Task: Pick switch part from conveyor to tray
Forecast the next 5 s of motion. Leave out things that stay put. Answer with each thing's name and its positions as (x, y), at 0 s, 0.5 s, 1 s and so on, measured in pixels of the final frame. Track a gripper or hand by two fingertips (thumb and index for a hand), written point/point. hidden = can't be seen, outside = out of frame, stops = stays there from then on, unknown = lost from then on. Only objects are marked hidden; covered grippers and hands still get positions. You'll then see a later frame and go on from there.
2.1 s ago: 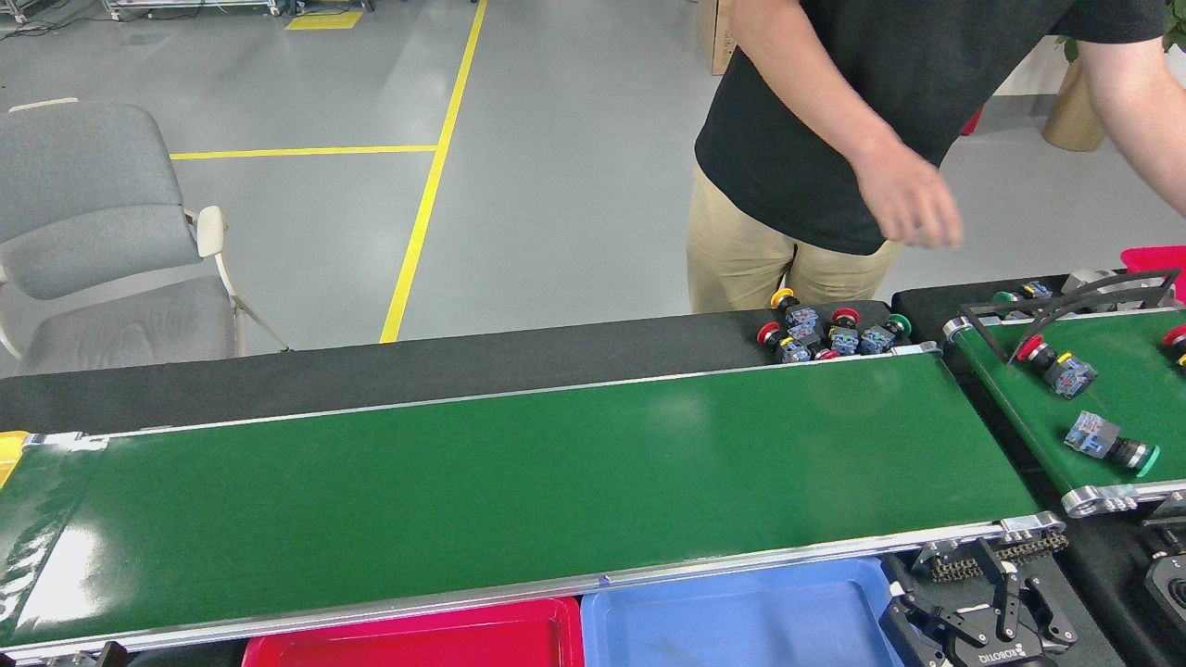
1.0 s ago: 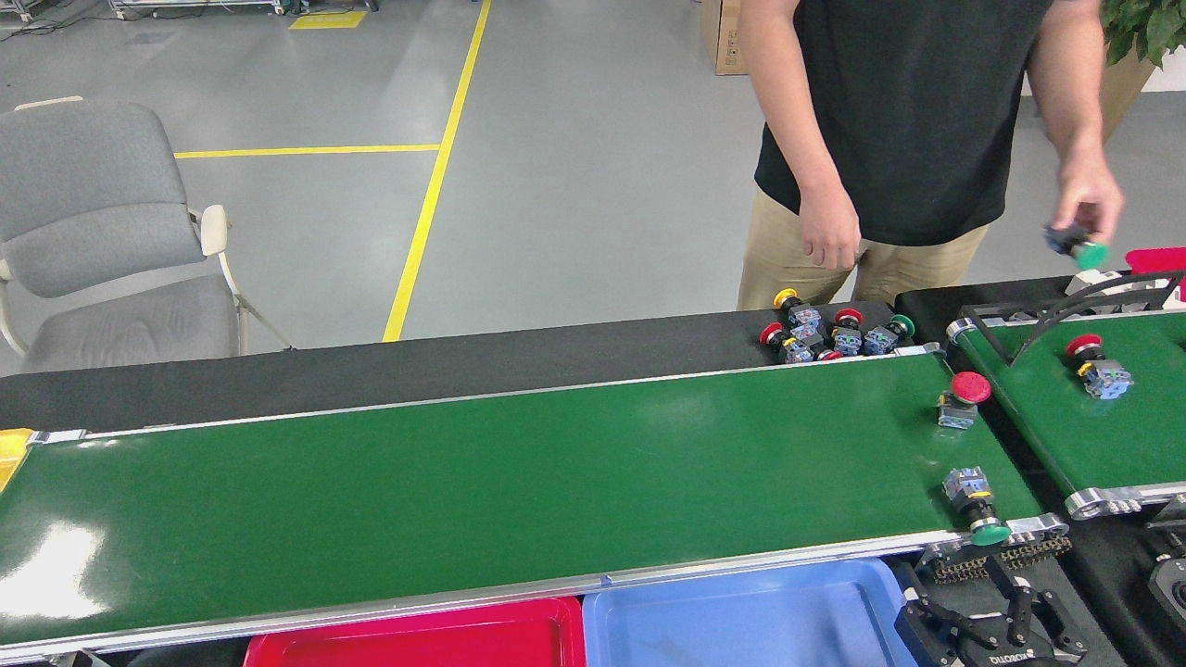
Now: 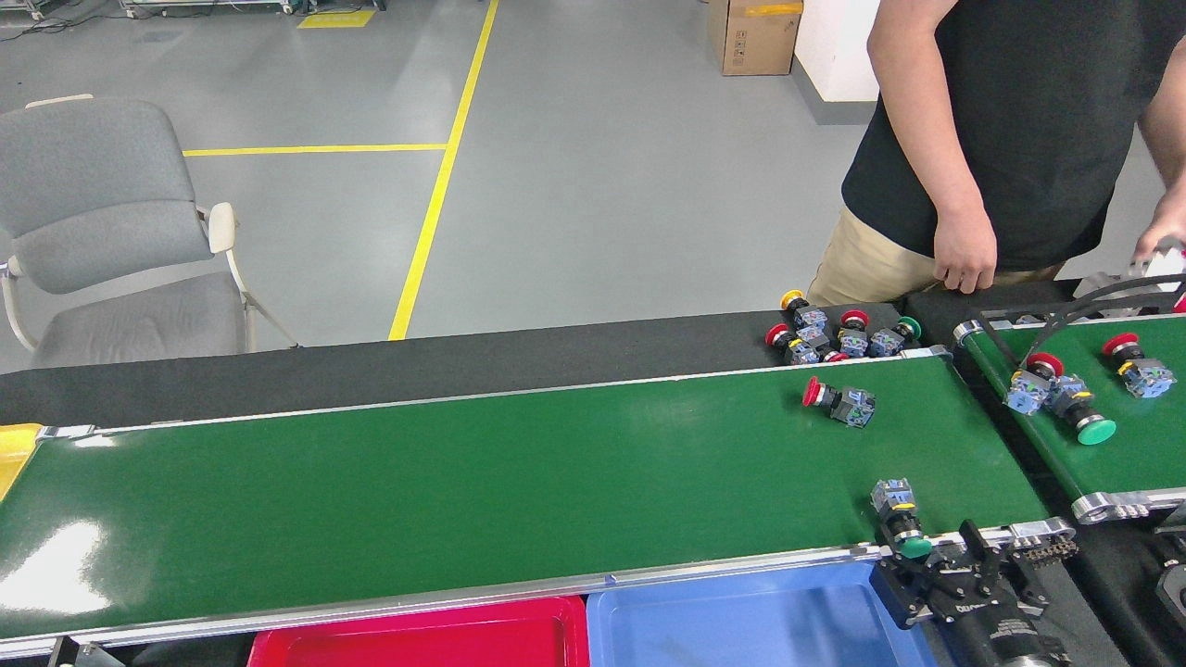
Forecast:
green mushroom button switch: (901, 517) (881, 515) (821, 515) hidden hidden hidden hidden hidden hidden hidden hidden
red mushroom button switch: (839, 400) (801, 405) (772, 412) (741, 417) (696, 418) (657, 420) (620, 423) (578, 426) (530, 430) (483, 436) (433, 441)
red mushroom button switch: (1034, 384) (959, 387) (899, 388) (852, 396) (808, 396) (772, 399) (737, 402) (695, 404) (649, 408) (603, 410) (556, 414)
green mushroom button switch: (1080, 409) (1004, 451) (963, 466) (933, 475) (886, 476) (842, 477) (797, 478) (686, 515) hidden hidden hidden
red mushroom button switch: (1138, 365) (1086, 371) (1066, 383) (1034, 398) (941, 405) (875, 411) (839, 413) (798, 413) (751, 417) (706, 418) (657, 421)
white circuit breaker: (1108, 289) (1170, 380) (1173, 408) (1148, 424) (1091, 425) (1028, 438) (967, 459) (923, 458) (873, 461) (825, 460) (776, 462)
white circuit breaker: (1158, 274) (1120, 290) (1120, 296) (1140, 282) (1149, 314) (1137, 419) (1094, 425) (993, 437) (951, 442) (901, 439) (852, 439)
small green button switch: hidden hidden hidden hidden hidden (1041, 306) (1059, 301) (1110, 280) (1089, 390) (1032, 390) (975, 396)
green mushroom button switch: hidden hidden hidden hidden hidden hidden hidden (1166, 251) (1177, 391) (1126, 386) (1064, 386)
yellow mushroom button switch: (804, 315) (809, 315) (816, 317) (826, 319) (818, 317) (820, 317) (822, 319) (813, 317) (811, 316) (906, 277) (1060, 245)
small green button switch: (895, 337) (898, 337) (908, 340) (917, 344) (908, 342) (911, 343) (913, 343) (902, 339) (899, 339) (990, 304) (1134, 272)
hand on the left: (993, 271)/(984, 289) (1024, 281)/(1024, 303) (1072, 301)/(1077, 322) (1058, 309)/(1046, 329) (1011, 303)/(976, 321) (1029, 297)/(990, 320) (1042, 296)/(1019, 313) (1114, 254)/(1083, 282) (845, 271)/(821, 285) (925, 252)/(894, 278) (1055, 217)/(1033, 254)
hand on the right: (1140, 261)/(1179, 259) outside (1154, 235)/(1174, 254) (1120, 263)/(1160, 298) (1126, 225)/(1158, 272) (1105, 253)/(1127, 271) (1046, 293)/(1089, 307) (1167, 233)/(1181, 256) (1027, 242)/(1029, 268) (1012, 252)/(1030, 285) (1115, 245)/(1149, 272)
robot's left gripper: outside/(72, 646) outside/(68, 644) outside/(74, 642) (5, 643)/(108, 630) (1, 646)/(106, 632) (8, 642)/(111, 628) (9, 639)/(112, 626) (9, 637)/(112, 625) (166, 528)/(255, 533) (310, 472)/(389, 478) (377, 460)/(450, 466)
robot's right gripper: (958, 522)/(880, 526) (879, 506)/(873, 506) (679, 545)/(657, 573) (588, 587)/outside (958, 569)/(875, 570) (876, 500)/(798, 501) (805, 477)/(791, 478) (647, 541)/(630, 560) (536, 576)/(483, 658) (894, 554)/(813, 557) (831, 485)/(755, 496)

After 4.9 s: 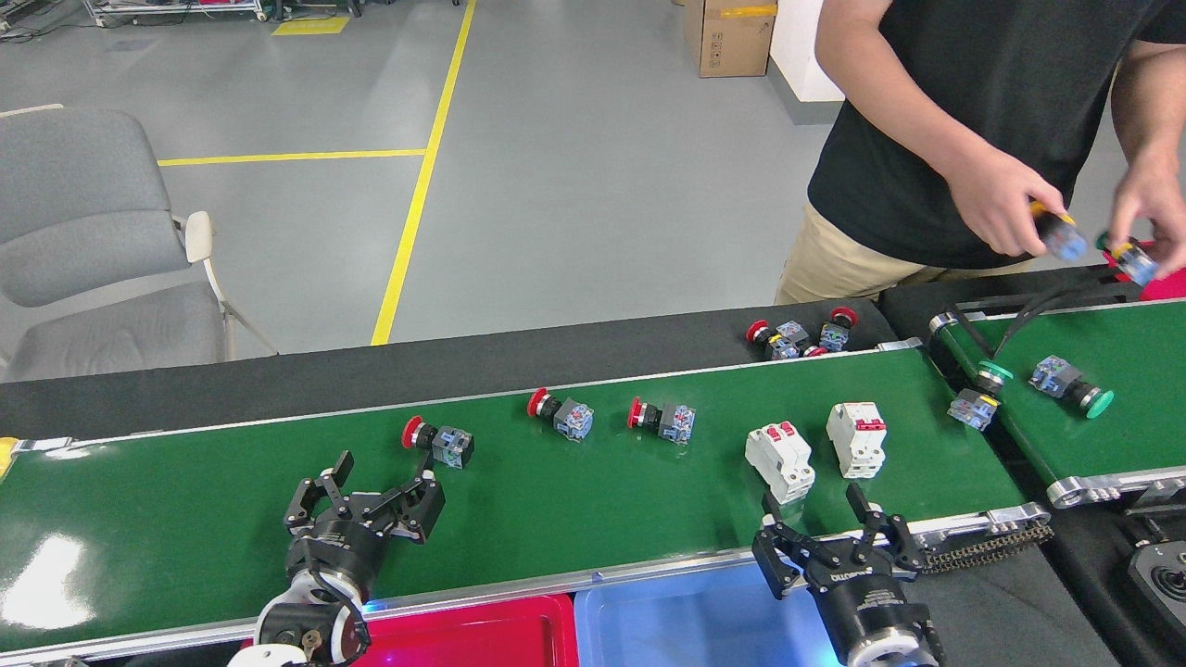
red mushroom button switch: (437, 441) (400, 445) (365, 443) (411, 550) (447, 635) (461, 661) (458, 658) (453, 658) stops
red mushroom button switch: (560, 413) (524, 417) (479, 424) (449, 427) (424, 428) (392, 429) (351, 432) (304, 437) (241, 451) (187, 462) (263, 507)
red mushroom button switch: (662, 421) (624, 424) (579, 430) (550, 434) (525, 436) (491, 439) (450, 441) (403, 446) (342, 457) (289, 467) (272, 457)
white circuit breaker: (780, 461) (739, 465) (743, 471) (880, 574) (902, 642) (855, 661) (853, 659) (847, 656) (830, 651) (818, 649) (830, 654)
white circuit breaker: (856, 439) (817, 443) (773, 446) (747, 456) (723, 465) (687, 469) (643, 471) (628, 473) (650, 477) (695, 616) (730, 661)
small green button switch: (980, 396) (929, 389) (886, 393) (863, 401) (845, 412) (813, 417) (773, 418) (728, 420) (668, 419) (618, 424) (597, 430)
green mushroom button switch: (1071, 385) (1011, 394) (924, 437) (900, 447) (879, 459) (846, 466) (803, 468) (756, 469) (697, 469) (644, 472) (619, 480)
yellow mushroom button switch: (1053, 228) (1115, 384) (1061, 395) (981, 421) (939, 442) (912, 450) (870, 452) (824, 453) (763, 449) (712, 451) (690, 461)
small green button switch: (1129, 259) (1175, 371) (1129, 382) (1096, 391) (1049, 413) (977, 429) (921, 434) (876, 434) (815, 429) (763, 429) (743, 440)
red mushroom button switch: (773, 343) (773, 343) (771, 341) (983, 271) (1129, 343) (1124, 407) (1051, 417) (966, 434) (890, 429) (835, 429) (818, 443)
red mushroom button switch: (838, 330) (838, 330) (830, 330) (1079, 265) hidden (1172, 402) (1130, 409) (1059, 421) (956, 445) (896, 449) (881, 464)
red mushroom button switch: (802, 343) (804, 343) (802, 341) hidden hidden hidden hidden (1142, 395) (1063, 382) (980, 384) (940, 403)
hand on the left: (1064, 213)/(1040, 252) (986, 245)/(978, 266) (810, 309)/(784, 335) (1005, 245)/(990, 280) (1052, 262)/(1046, 292) (954, 276)/(943, 292) (979, 299)/(967, 314) (973, 298)/(958, 315) (945, 287)/(930, 306) (921, 282)/(908, 300) (949, 289)/(933, 307)
hand on the right: (1116, 246)/(1153, 274) (1112, 236)/(1119, 251) (828, 316)/(839, 345) (1069, 255)/(1086, 275) outside (1145, 276)/(1163, 287) (1099, 304)/(1127, 319) (1095, 300)/(1119, 316) (1063, 291)/(1087, 304) (1039, 281)/(1062, 295) (1076, 290)/(1097, 306)
robot's left gripper: (367, 458)/(439, 463) (375, 447)/(446, 451) (384, 439)/(398, 439) (400, 499)/(409, 500) (353, 592)/(421, 636) (104, 604)/(203, 597) (228, 469)/(310, 471) (279, 448)/(350, 448) (228, 468)/(300, 460) (187, 472)/(203, 468) (252, 497)/(265, 498)
robot's right gripper: (841, 487)/(764, 497) (739, 459)/(720, 464) (743, 468)/(733, 471) (897, 569)/(865, 590) (975, 575)/(903, 597) (887, 529)/(813, 552) (694, 457)/(627, 489) (613, 458)/(607, 461) (630, 463)/(624, 468) (741, 561)/(696, 625) (835, 508)/(762, 525)

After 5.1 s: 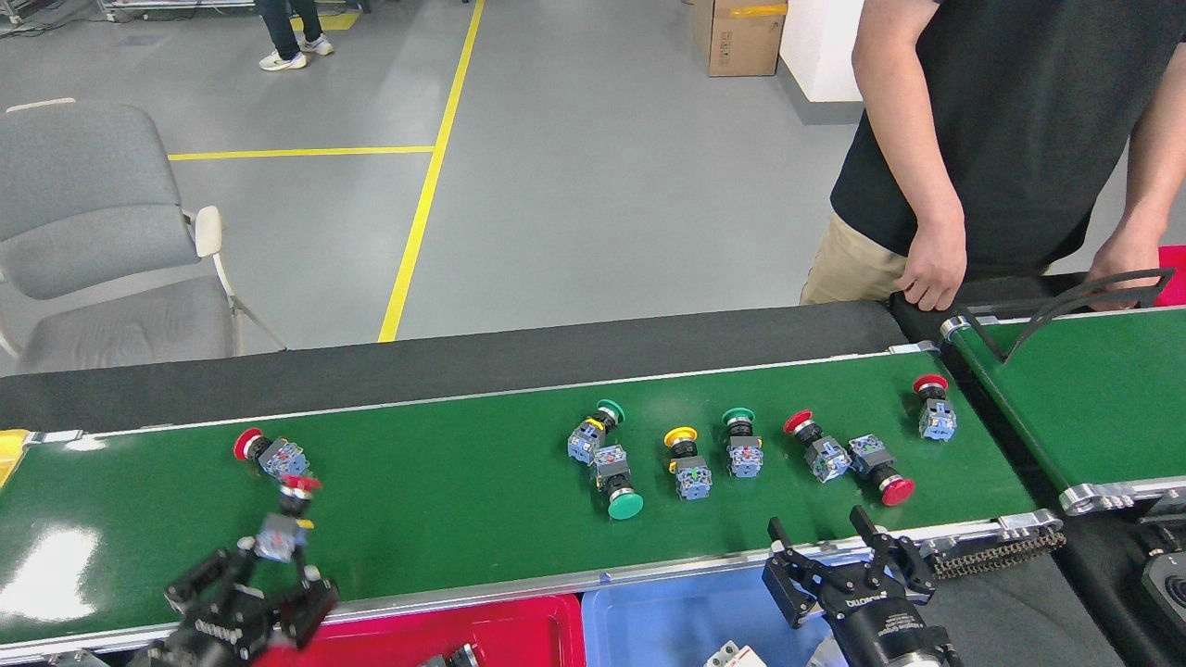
red mushroom button switch: (448, 663) (474, 658) (476, 652) (482, 650) (481, 651) (472, 653) (471, 653) (472, 654) (459, 660) (447, 662) (439, 663)
red mushroom button switch: (287, 519) (421, 636) (424, 641) (432, 639) (432, 639) (424, 640) (422, 641) (423, 642) (410, 648) (396, 653) (391, 654)
red mushroom button switch: (271, 454) (257, 446) (225, 443) (203, 439) (158, 441) (103, 450) (62, 454) (37, 452) hidden hidden hidden
white circuit breaker: (834, 656) (854, 660) (860, 661) (866, 663) (865, 662) (857, 660) (856, 659) (857, 661) (844, 656) (829, 651) (819, 648)
small green button switch: (595, 432) (577, 434) (541, 435) (516, 435) (470, 438) (419, 443) (379, 446) (337, 452) (268, 468) (204, 482) (149, 492)
green mushroom button switch: (615, 482) (595, 487) (556, 489) (527, 487) (480, 491) (425, 494) (392, 549) (384, 643) hidden hidden hidden
yellow mushroom button switch: (688, 463) (668, 469) (629, 469) (604, 457) (576, 447) (541, 529) (521, 634) hidden hidden hidden hidden
small green button switch: (741, 443) (725, 450) (680, 448) (637, 429) (610, 420) (572, 418) (534, 421) (493, 425) (429, 434) (371, 444) (319, 455)
red mushroom button switch: (817, 446) (801, 458) (766, 463) (737, 465) (691, 467) (639, 469) (599, 473) (556, 478) (490, 485) (431, 496) (378, 505)
red mushroom button switch: (880, 469) (864, 482) (829, 491) (798, 495) (752, 497) (699, 497) (657, 500) (614, 505) (549, 512) (489, 519) (436, 527)
red mushroom button switch: (934, 408) (925, 425) (895, 432) (868, 436) (825, 436) (775, 435) (737, 438) (698, 443) (635, 446) (577, 450) (527, 455)
hand on the left: (958, 291)/(941, 309) (990, 302)/(973, 321) (1002, 308)/(988, 324) (1016, 311)/(1001, 330) (1011, 311)/(995, 327) (996, 304)/(981, 322) (996, 303)/(981, 321) (999, 305)/(984, 322) (968, 296)/(955, 312) (941, 287)/(928, 304) (924, 282)/(911, 300)
hand on the right: (1088, 293)/(1108, 309) (1122, 304)/(1142, 323) (1139, 311)/(1158, 332) (1155, 317)/(1171, 337) (1149, 315)/(1167, 336) (1131, 308)/(1152, 328) (1129, 307)/(1150, 327) (1131, 309)/(1152, 330) (1097, 298)/(1119, 316) (1066, 287)/(1088, 303) (1046, 280)/(1069, 296)
robot's left gripper: (303, 544)/(322, 551) (345, 602)/(410, 651) (158, 588)/(250, 591) (372, 526)/(446, 560) (426, 496)/(498, 524) (419, 485)/(472, 498) (396, 494)/(400, 495) (339, 624)/outside (110, 626)/(203, 629) (92, 531)/(175, 530) (77, 508)/(160, 498)
robot's right gripper: (858, 513)/(781, 524) (824, 499)/(747, 515) (697, 464)/(628, 491) (641, 455)/(591, 477) (606, 461)/(603, 463) (576, 550)/(549, 575) (581, 572)/(523, 648) (928, 552)/(843, 550) (952, 547)/(868, 546) (928, 526)/(846, 534) (918, 527)/(838, 539)

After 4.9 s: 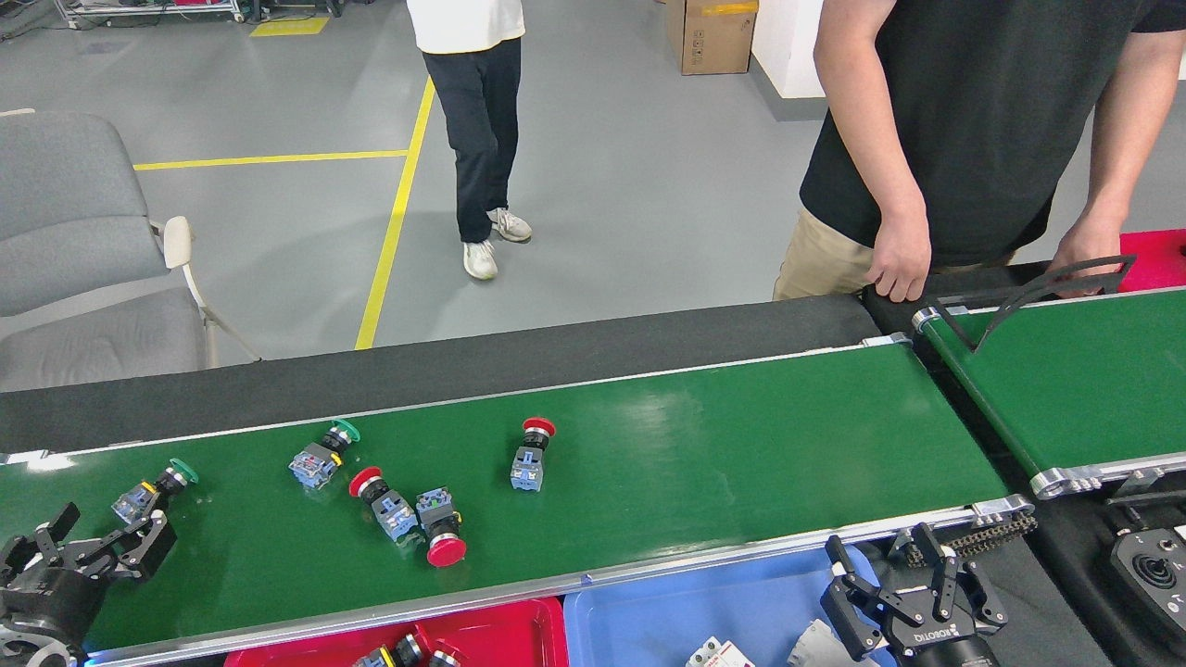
red mushroom button switch: (439, 663) (439, 663) (448, 661) (456, 661) (456, 661) (454, 661) (451, 661) (456, 661) (469, 661) (464, 661) (457, 661)
red mushroom button switch: (391, 654) (391, 654) (397, 652) (406, 650) (406, 650) (404, 650) (401, 652) (406, 650) (434, 656) stops
small green button switch: (154, 493) (111, 489) (175, 517) hidden hidden hidden hidden hidden hidden hidden hidden
small green button switch: (324, 454) (278, 463) (252, 461) (225, 458) (182, 463) (133, 469) (85, 478) (55, 474) (19, 472) hidden hidden
red mushroom button switch: (384, 504) (336, 513) (304, 511) (271, 510) (225, 517) (173, 523) (123, 526) (92, 528) (46, 530) hidden hidden
red mushroom button switch: (441, 526) (391, 535) (360, 535) (325, 537) (277, 543) (225, 550) (183, 563) (284, 632) (356, 663) (350, 664) (342, 665)
red mushroom button switch: (532, 454) (488, 461) (460, 463) (429, 467) (386, 472) (338, 478) (291, 485) (257, 485) (213, 489) (158, 499) (102, 512)
hand on the left: (925, 282)/(912, 300) (919, 282)/(908, 298) (943, 287)/(930, 304) (960, 293)/(947, 309) (962, 293)/(949, 309) (958, 291)/(945, 308) (951, 289)/(938, 306) (962, 293)/(949, 309) (964, 293)/(951, 309) (942, 281)/(931, 297) (909, 262)/(901, 277)
hand on the right: (1047, 280)/(1069, 296) (1042, 278)/(1064, 295) (1067, 287)/(1089, 304) (1088, 295)/(1110, 313) (1090, 295)/(1112, 313) (1086, 293)/(1108, 311) (1077, 289)/(1100, 308) (1090, 295)/(1112, 313) (1091, 295)/(1114, 313) (1079, 291)/(1102, 309) (1061, 284)/(1085, 303)
robot's left gripper: (80, 510)/(163, 502) (113, 482)/(144, 478) (184, 515)/(205, 520) (261, 665)/outside (109, 658)/(204, 659) (172, 580)/(256, 581) (176, 558)/(186, 557) (262, 640)/(322, 665) (135, 638)/(224, 640) (32, 580)/(129, 566) (48, 524)/(133, 509)
robot's right gripper: (919, 528)/(839, 539) (915, 519)/(835, 531) (932, 531)/(851, 542) (931, 549)/(851, 559) (929, 549)/(849, 560) (928, 546)/(848, 557) (925, 544)/(845, 555) (934, 543)/(854, 552) (934, 544)/(854, 552) (928, 536)/(848, 546) (924, 534)/(844, 547)

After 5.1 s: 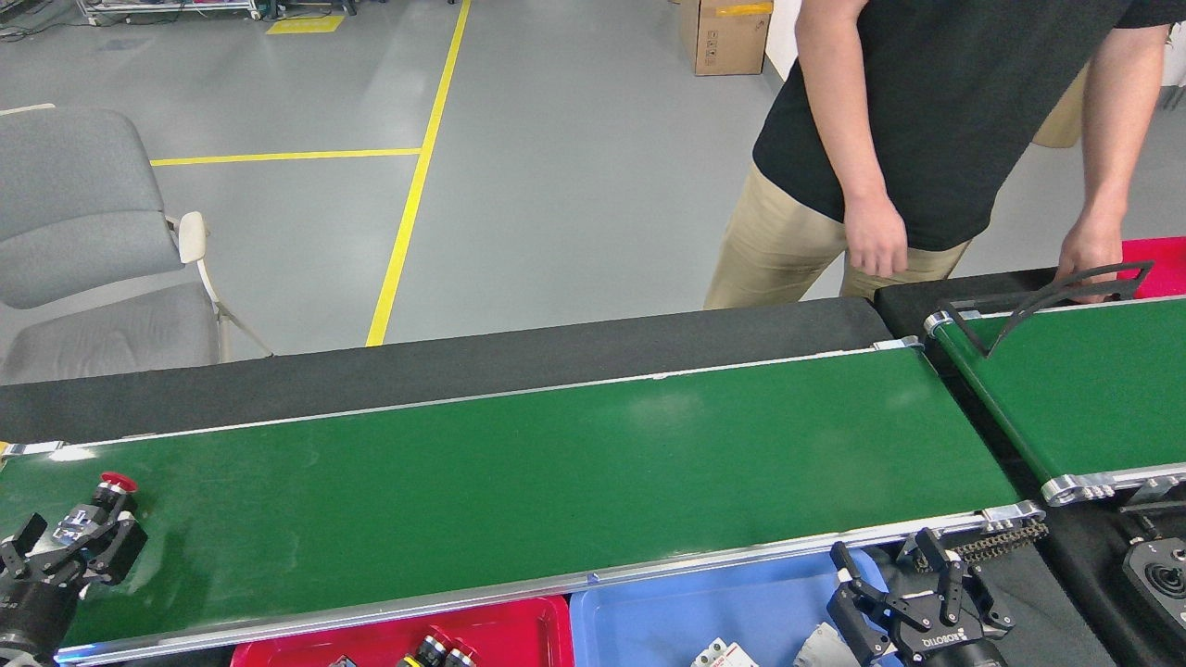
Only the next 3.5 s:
red mushroom button switch: (456, 661) (451, 661) (455, 662) (450, 663) hidden hidden hidden (489, 663)
red mushroom button switch: (424, 656) (419, 658) (423, 656) (421, 658) (426, 658) (425, 658) (437, 653) (448, 648)
white circuit breaker: (825, 650) (819, 649) (823, 650) (820, 648) (822, 648) (824, 649) (844, 656) (860, 661)
white circuit breaker: (725, 660) (719, 660) (724, 660) (721, 660) (722, 660) (721, 660) (737, 662) (754, 665)
red mushroom button switch: (341, 665) (337, 665) (340, 665) (338, 665) (339, 665) hidden hidden (376, 658)
red mushroom button switch: (95, 513) (63, 517) (206, 543) (457, 650) (477, 654) (475, 654) (495, 651) (517, 648)
hand on the left: (904, 259)/(897, 274) (639, 197)/(631, 209) (560, 165)/(555, 177) (459, 162)/(447, 182) (244, 239)/(228, 263) (7, 361)/(4, 385) outside outside
hand on the right: (1058, 283)/(1082, 302) (851, 213)/(861, 226) (727, 221)/(734, 235) (589, 263)/(598, 277) (462, 290)/(475, 306) (375, 266)/(389, 278) (355, 232)/(369, 242) (380, 219)/(393, 228)
robot's left gripper: (43, 521)/(127, 504) (77, 516)/(90, 513) (220, 553)/(267, 563) (204, 639)/(285, 647) outside outside outside outside/(93, 645)
robot's right gripper: (924, 534)/(844, 547) (912, 529)/(834, 545) (901, 527)/(824, 548) (892, 530)/(818, 557) (910, 528)/(834, 552) (938, 528)/(860, 545) (968, 537)/(885, 546) (968, 555)/(886, 563)

